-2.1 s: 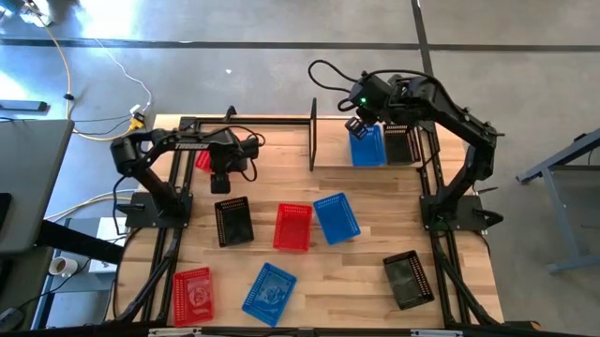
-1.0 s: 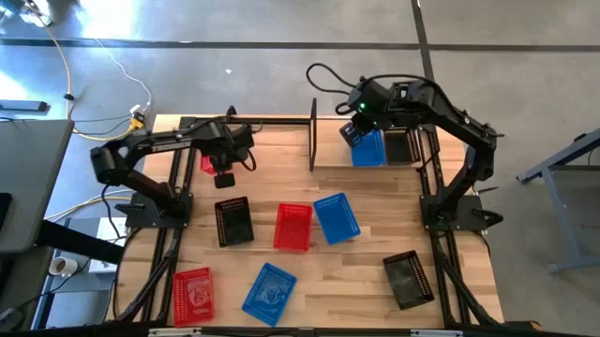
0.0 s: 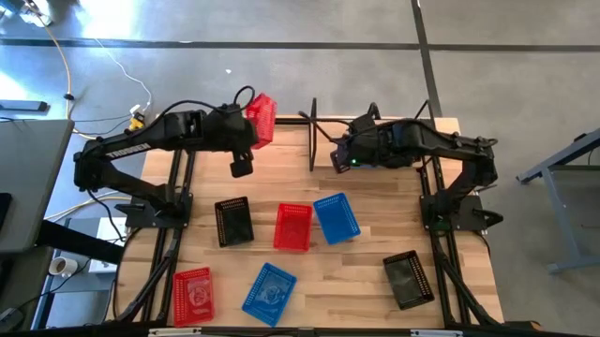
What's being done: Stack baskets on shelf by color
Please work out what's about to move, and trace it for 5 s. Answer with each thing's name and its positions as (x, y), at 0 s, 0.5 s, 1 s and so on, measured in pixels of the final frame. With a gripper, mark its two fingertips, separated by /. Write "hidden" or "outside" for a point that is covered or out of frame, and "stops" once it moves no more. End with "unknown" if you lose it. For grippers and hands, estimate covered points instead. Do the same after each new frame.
red plastic basket: (258, 121) (283, 122) (289, 139) (287, 138) (286, 138) (285, 137) (285, 136) (285, 134) (287, 136) (290, 139) (296, 133)
robot's left gripper: (258, 142)/(258, 142) (277, 146)/(277, 146) (282, 165)/(282, 165) (280, 174)/(280, 174) (279, 165)/(279, 165) (279, 160)/(279, 160) (278, 158)/(278, 158) (281, 159)/(281, 159) (285, 161)/(285, 162) (288, 161)/(285, 167) (287, 159)/(284, 169)
robot's right gripper: (350, 146)/(355, 144) (348, 145)/(354, 143) (328, 144)/(333, 140) (316, 146)/(320, 142) (308, 149)/(317, 145) (302, 148)/(311, 146) (299, 145)/(308, 144) (301, 142)/(308, 142) (304, 141)/(304, 141) (307, 137)/(307, 137) (311, 127)/(311, 127)

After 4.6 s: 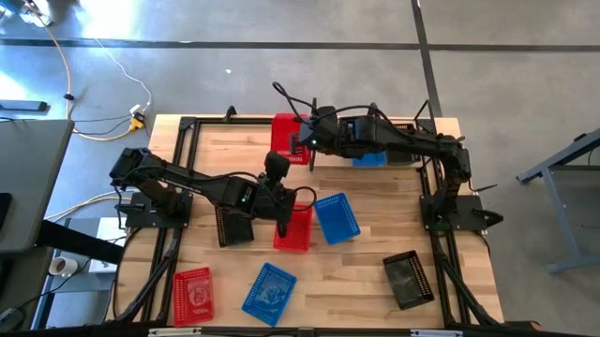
red plastic basket: (291, 139) (297, 131) (308, 120) (323, 109) (331, 106) (333, 118) (334, 130) (336, 140) (333, 141) stops
robot's left gripper: (287, 160)/(284, 167) (286, 157)/(284, 167) (284, 149)/(285, 160) (264, 120)/(269, 133) (257, 106)/(263, 120) (262, 121)/(267, 133) (257, 127)/(263, 138) stops
robot's right gripper: (308, 135)/(308, 135) (313, 124)/(313, 124) (326, 115)/(326, 115) (341, 103)/(341, 103) (349, 98)/(349, 98) (357, 103)/(357, 103) (349, 127)/(349, 127) (348, 136)/(348, 136) (345, 138)/(345, 138) stops

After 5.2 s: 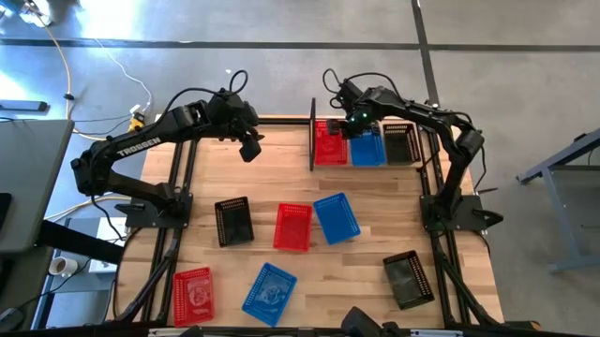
robot's left gripper: (258, 125)/(263, 136) (258, 125)/(263, 136) (258, 125)/(263, 136) (258, 125)/(263, 136) (252, 130)/(257, 141) (258, 151)/(261, 163) (261, 172)/(264, 184) (260, 186)/(264, 198) (258, 197)/(262, 209) stops
robot's right gripper: (342, 139)/(342, 139) (342, 137)/(342, 137) (339, 136)/(345, 136) (340, 135)/(346, 135) (339, 163)/(344, 159) (350, 203)/(355, 198) (369, 231)/(375, 226) (398, 253)/(404, 248) (418, 264)/(425, 261) (419, 270)/(427, 267) (419, 276)/(426, 273)

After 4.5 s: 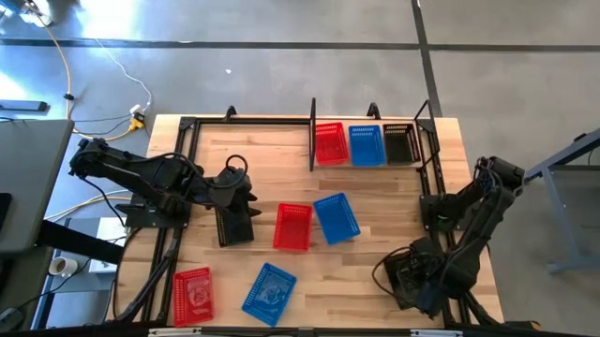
black plastic basket: (408, 280) (406, 281) (404, 282) (400, 276) (391, 244) (382, 212) (383, 183) (391, 154) (399, 143) (400, 138) (401, 138)
robot's left gripper: (257, 200)/(261, 212) (257, 200)/(261, 212) (257, 199)/(261, 211) (258, 190)/(263, 202) (258, 177)/(264, 189) (258, 164)/(264, 176) (253, 141)/(260, 154) (256, 133)/(261, 145) (256, 127)/(262, 139) stops
robot's right gripper: (419, 270)/(427, 267) (419, 276)/(426, 273) (422, 280)/(422, 280) (412, 282)/(412, 282) (394, 263)/(394, 263) (390, 220)/(390, 220) (391, 181)/(391, 181) (405, 153)/(405, 153) (414, 147)/(414, 147) (414, 140)/(414, 140) (416, 139)/(416, 139)

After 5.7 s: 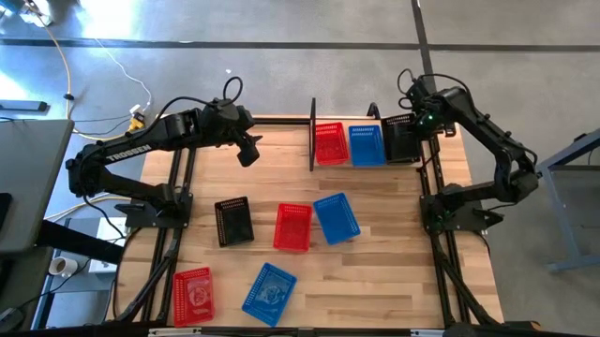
robot's left gripper: (255, 125)/(261, 136) (255, 124)/(262, 136) (257, 122)/(264, 134) (259, 140)/(264, 151) (258, 185)/(258, 199) (247, 232)/(242, 247) (245, 271)/(238, 285) (247, 274)/(249, 288) (250, 276)/(256, 287) (251, 275)/(258, 283) (257, 280)/(258, 281)
robot's right gripper: (415, 140)/(415, 140) (414, 140)/(416, 140) (412, 139)/(416, 138) (398, 146)/(402, 145) (386, 160)/(390, 159) (380, 167)/(384, 166) (378, 170)/(382, 168) (378, 169)/(381, 168) (377, 169)/(381, 167) (377, 169)/(381, 167) (376, 176)/(379, 174)

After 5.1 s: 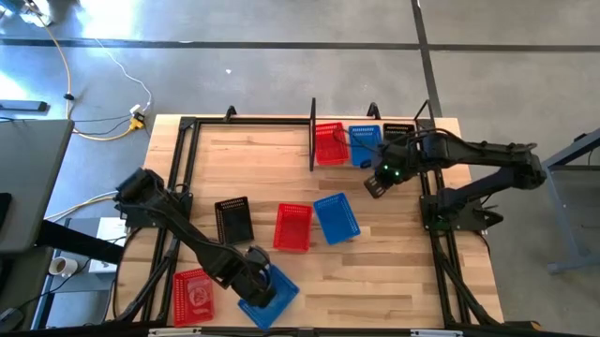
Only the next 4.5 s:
blue plastic basket: (268, 297) (292, 273) (311, 239) (319, 198) (322, 179) (324, 174) (325, 170) (328, 171) (333, 167) (330, 167)
robot's left gripper: (260, 281)/(260, 282) (283, 265)/(283, 265) (303, 225)/(303, 225) (308, 186)/(308, 186) (309, 169)/(309, 169) (309, 162)/(309, 162) (309, 165)/(309, 165) (312, 165)/(312, 165) (318, 163)/(319, 163) (316, 163)/(318, 164)
robot's right gripper: (376, 179)/(379, 177) (367, 203)/(369, 200) (363, 214)/(365, 210) (356, 212)/(358, 203) (342, 217)/(340, 205) (331, 215)/(328, 205) (328, 199)/(327, 189) (329, 199)/(328, 189) (331, 195)/(331, 186) (332, 191)/(332, 190)

